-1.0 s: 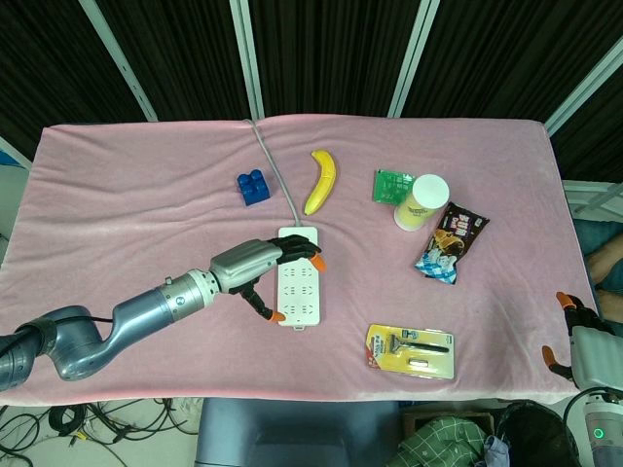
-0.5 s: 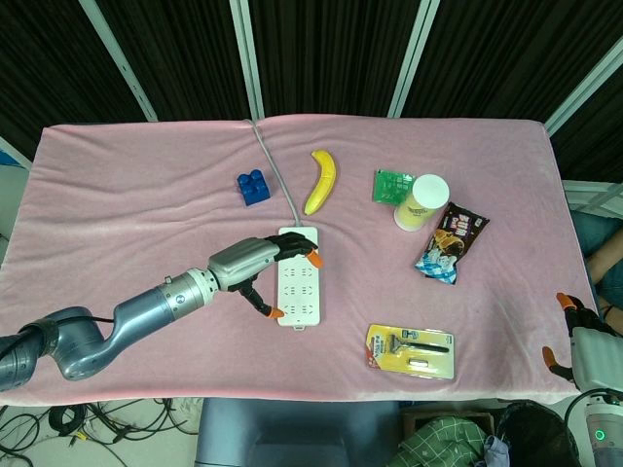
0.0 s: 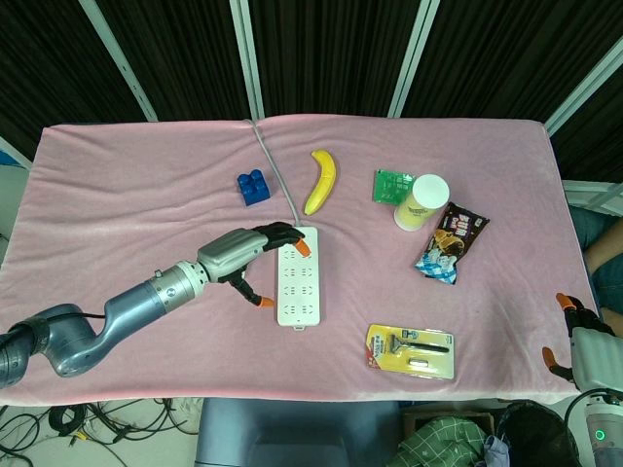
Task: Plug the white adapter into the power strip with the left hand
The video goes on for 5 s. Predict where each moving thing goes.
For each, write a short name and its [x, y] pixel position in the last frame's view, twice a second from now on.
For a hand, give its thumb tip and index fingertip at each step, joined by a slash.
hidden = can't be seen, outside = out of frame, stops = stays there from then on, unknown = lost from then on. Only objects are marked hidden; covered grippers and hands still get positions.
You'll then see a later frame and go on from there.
white adapter: hidden [230, 270] [230, 270] [230, 270] [230, 270] [230, 270] [231, 269] [254, 254] [277, 255] [284, 263] [285, 263]
left robot hand: [273, 304]/[309, 255] [216, 274]/[244, 230] [198, 274]/[214, 233] [212, 278]/[225, 245] [227, 281]/[238, 254] [227, 278]/[234, 261] [229, 275]/[232, 259] [252, 261]/[258, 243] [274, 263]/[281, 247] [281, 273]/[289, 256] [281, 273]/[290, 255]

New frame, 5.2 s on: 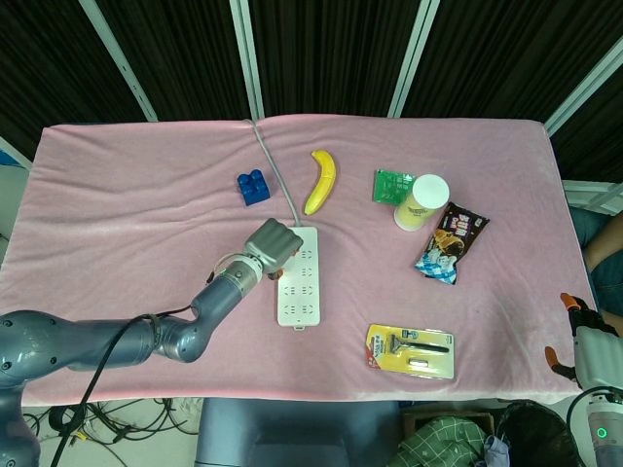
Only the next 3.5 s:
left robot hand: [281, 272]/[290, 255] [285, 273]/[292, 255] [291, 275]/[297, 256] [292, 277]/[298, 258] [295, 278]/[300, 259] [296, 280]/[307, 256] [283, 279]/[315, 236] [247, 271]/[277, 220]

